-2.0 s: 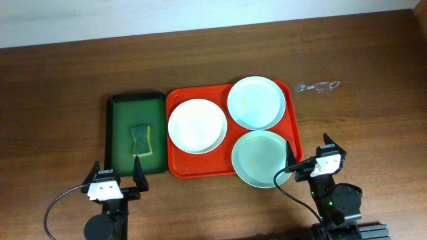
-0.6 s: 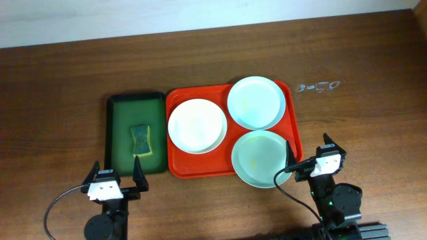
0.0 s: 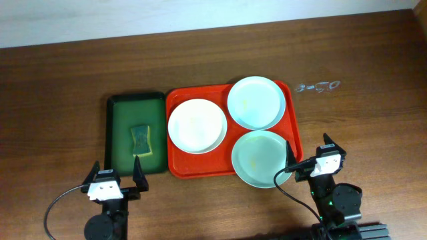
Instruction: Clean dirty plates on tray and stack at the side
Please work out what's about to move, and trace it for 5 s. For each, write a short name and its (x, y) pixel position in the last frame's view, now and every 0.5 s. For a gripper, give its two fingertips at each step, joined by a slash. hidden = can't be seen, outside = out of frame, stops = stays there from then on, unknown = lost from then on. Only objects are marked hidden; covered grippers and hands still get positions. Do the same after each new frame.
robot's left gripper: (98, 162)/(135, 157) (98, 162)/(134, 157) (97, 164)/(137, 164) (114, 120)/(147, 116) (124, 127)/(153, 121) (126, 123)/(133, 121) stops
robot's right gripper: (289, 142)/(323, 135) (288, 142)/(323, 135) (289, 144)/(324, 136) (263, 117)/(283, 117) (227, 119)/(250, 121) (238, 116)/(254, 117) (235, 116)/(250, 117) (234, 116)/(251, 117) (233, 114)/(244, 115) (224, 126)/(232, 127) (227, 131)/(227, 131)

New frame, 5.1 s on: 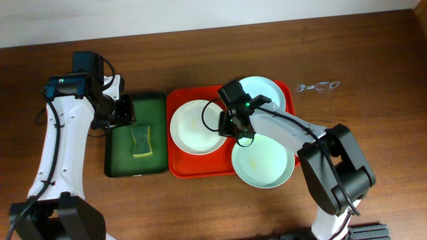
white plate: (199, 127) (200, 128) (201, 129) (201, 129) (201, 130) (202, 132) (202, 134) (198, 137) stops
green and yellow sponge: (141, 141) (141, 141) (141, 141) (141, 141) (141, 140) (141, 139) (141, 134) (143, 116) (158, 116) (180, 124) (187, 133)
robot's left gripper: (124, 122)/(134, 119) (125, 122)/(135, 120) (136, 138)/(148, 137) (135, 140)/(148, 138) (139, 145)/(148, 143) (138, 141)/(147, 140) (138, 122)/(138, 122) (143, 112)/(143, 112) (160, 113)/(160, 113) (184, 125)/(184, 125) (191, 133)/(191, 133)

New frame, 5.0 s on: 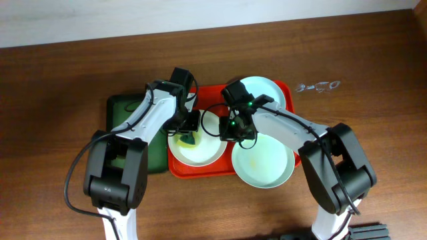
green and yellow sponge: (187, 133) (188, 134) (187, 127) (190, 137) (185, 135) (180, 132) (160, 126) (142, 141) (142, 145) stops
robot's left gripper: (191, 133)/(191, 133) (192, 135)/(192, 135) (190, 125)/(190, 125) (195, 133)/(195, 133) (190, 139)/(190, 139) (186, 135)/(186, 135) (177, 120)/(177, 120) (141, 144)/(143, 144) (61, 106)/(96, 87) (61, 110)/(95, 90) (61, 110)/(95, 90)

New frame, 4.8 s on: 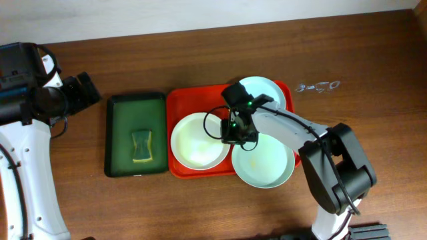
white plate: (201, 141) (202, 133) (178, 115) (155, 96) (139, 80) (153, 74) (166, 69) (218, 65) (288, 99) (330, 119) (330, 119)
robot's right gripper: (228, 141)/(228, 141) (230, 132)/(230, 132) (218, 111)/(218, 111) (180, 99)/(180, 99) (157, 67)/(157, 67) (147, 60)/(147, 60) (163, 77)/(163, 77) (267, 66)/(267, 66) (373, 124)/(373, 124) (342, 130)/(352, 139) (334, 138)/(348, 148)

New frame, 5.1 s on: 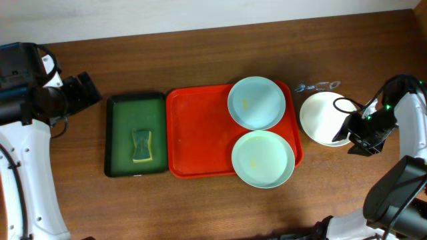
pale green plate: (263, 159) (263, 159) (235, 153) (207, 143) stops
robot's left gripper: (62, 110)/(96, 90) (62, 110)/(96, 90) (62, 110)/(96, 90) (62, 110)/(96, 90) (62, 110)/(96, 90) (62, 110)/(96, 90) (62, 110)/(96, 90) (62, 110)/(96, 90) (61, 107)/(95, 88) (107, 125)/(140, 116) (132, 142)/(149, 138)
robot's right gripper: (333, 141)/(347, 151) (288, 158)/(306, 162) (290, 165)/(290, 165) (234, 148)/(234, 148) (230, 127)/(250, 128) (237, 123)/(247, 123) (229, 139)/(236, 139) (234, 137)/(235, 137) (237, 140)/(237, 140) stops

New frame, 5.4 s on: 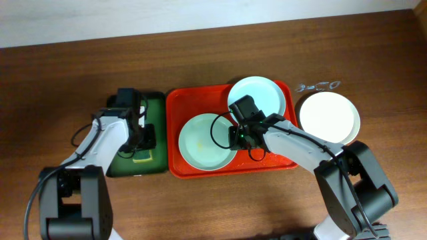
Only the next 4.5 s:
green and yellow sponge: (142, 146) (134, 129) (136, 118) (152, 117) (183, 129) (186, 132) (188, 135) (199, 135) (194, 140) (192, 138)
robot's left gripper: (138, 147)/(151, 144) (142, 147)/(142, 147) (129, 110)/(129, 110) (148, 110)/(148, 110) (195, 134)/(195, 134) (196, 137)/(196, 137) (190, 132)/(190, 132) (200, 133)/(200, 133) (198, 140)/(198, 140) (194, 130)/(194, 130)

